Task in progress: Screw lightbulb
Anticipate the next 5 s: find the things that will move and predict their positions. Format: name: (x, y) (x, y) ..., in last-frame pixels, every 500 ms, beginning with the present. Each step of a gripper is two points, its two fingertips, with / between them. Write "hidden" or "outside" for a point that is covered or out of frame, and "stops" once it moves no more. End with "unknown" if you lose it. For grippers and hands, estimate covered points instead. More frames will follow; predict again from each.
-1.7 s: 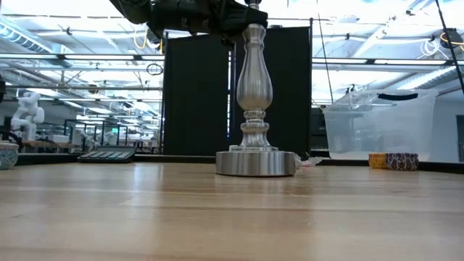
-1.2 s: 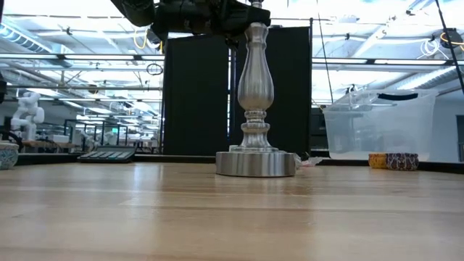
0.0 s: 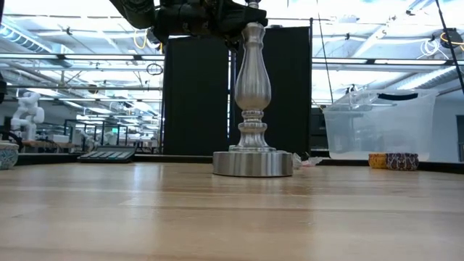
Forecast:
silver metal table lamp: (253, 90) (246, 88) (237, 85) (228, 81) (225, 80) (225, 80) (226, 81) (233, 82) (246, 81) (261, 88) (262, 93)
robot's left gripper: (267, 21)/(264, 16) (263, 13)/(259, 8) outside outside outside outside outside outside (265, 16)/(262, 10) (274, 31)/(274, 27) (274, 32)/(275, 28)

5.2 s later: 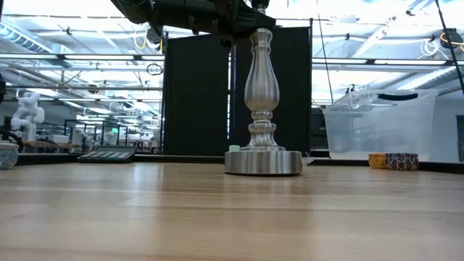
silver metal table lamp: (262, 93) (262, 93) (262, 93) (261, 92) (261, 91) (261, 91) (258, 91) (254, 89) (251, 87) stops
robot's left gripper: (274, 32)/(275, 28) (274, 32)/(275, 28) (274, 33)/(275, 29) (274, 32)/(274, 28) (273, 18)/(271, 14) (272, 14)/(270, 10) (272, 14)/(269, 9) (267, 10)/(264, 5) (262, 7)/(258, 2) (257, 8)/(252, 3) (257, 10)/(252, 5)

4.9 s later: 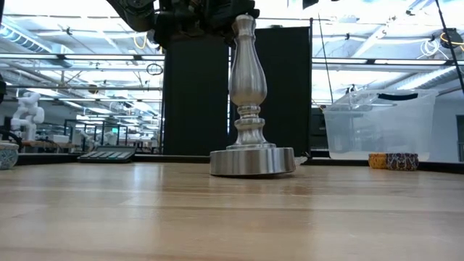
silver metal table lamp: (248, 86) (249, 87) (251, 88) (256, 89) (258, 90) (259, 91) (260, 91) (260, 92) (260, 92) (259, 91) (255, 91)
robot's left gripper: (257, 10)/(252, 5) (258, 11)/(253, 6) (265, 20)/(261, 15) (271, 28)/(270, 24) (273, 27)/(272, 23) (273, 29)/(273, 25) (274, 27)/(274, 23) (274, 27)/(274, 23) (274, 27)/(274, 23) (274, 20)/(273, 16) (269, 16)/(266, 12)

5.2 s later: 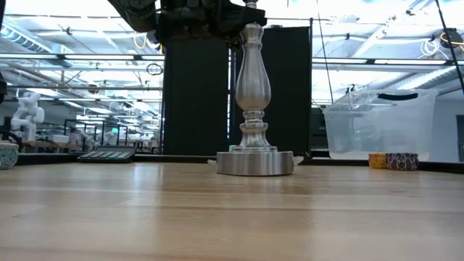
silver metal table lamp: (253, 91) (245, 90) (239, 89) (234, 88) (226, 88) (220, 87) (214, 85) (213, 85) (219, 84) (240, 89) (252, 95)
robot's left gripper: (265, 15)/(262, 10) (260, 11)/(255, 6) (249, 6)/(243, 2) (242, 6)/(236, 1) (240, 4)/outside outside outside outside (239, 4)/outside (264, 31)/(262, 27) (268, 41)/(269, 38)

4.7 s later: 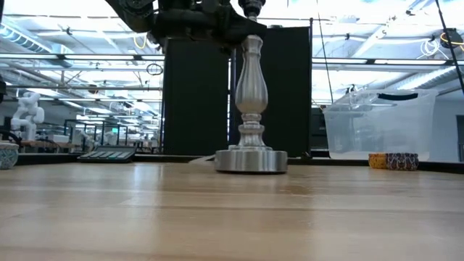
robot's left gripper: (268, 37)/(267, 34) (269, 40)/(269, 37) (269, 40)/(269, 37) (269, 39)/(269, 36) (269, 39)/(269, 36) (269, 39)/(269, 36) (268, 41)/(269, 38) (267, 46)/(268, 43) stops

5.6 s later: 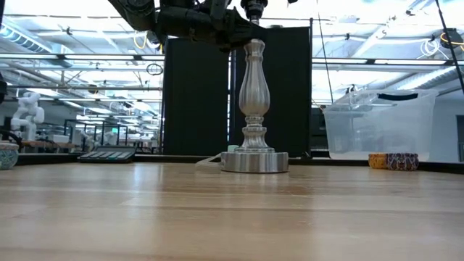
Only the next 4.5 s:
robot's left gripper: (269, 40)/(269, 37) (266, 38)/(265, 35) (266, 38)/(265, 35) (266, 38)/(265, 35) (267, 37)/(265, 26) (248, 25)/(246, 12) outside outside outside outside

